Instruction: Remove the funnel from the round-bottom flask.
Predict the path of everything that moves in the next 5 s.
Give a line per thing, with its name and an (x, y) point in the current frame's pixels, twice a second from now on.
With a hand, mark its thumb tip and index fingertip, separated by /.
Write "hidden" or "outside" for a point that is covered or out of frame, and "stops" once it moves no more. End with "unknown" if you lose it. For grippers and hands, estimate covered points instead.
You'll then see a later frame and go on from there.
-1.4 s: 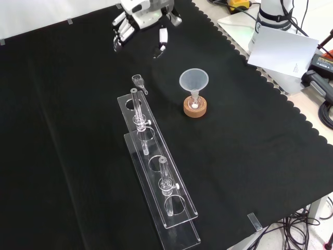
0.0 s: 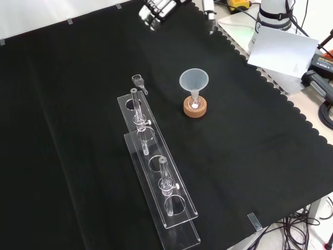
five-fingered robot hand: (211, 33)/(154, 29) (220, 37)/(164, 37) (227, 44)/(171, 47) (226, 55)/(173, 61) (226, 67)/(174, 76) (225, 75)/(176, 86) (225, 80)/(178, 92) (221, 81)/(174, 93) (219, 84)/(172, 96) (218, 85)/(173, 98) (216, 84)/(175, 96)

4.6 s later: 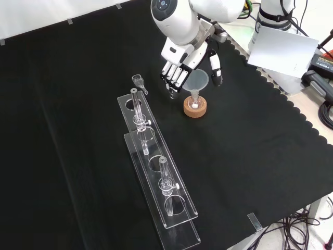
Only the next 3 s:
translucent plastic funnel: (194, 84) (195, 84) (196, 84) (196, 80) (195, 76) (195, 72) (195, 65)
five-fingered robot hand: (218, 85)/(173, 98) (216, 83)/(176, 95) (215, 82)/(179, 95) (214, 78)/(179, 90) (214, 74)/(178, 86) (213, 71)/(178, 81) (214, 65)/(177, 73)

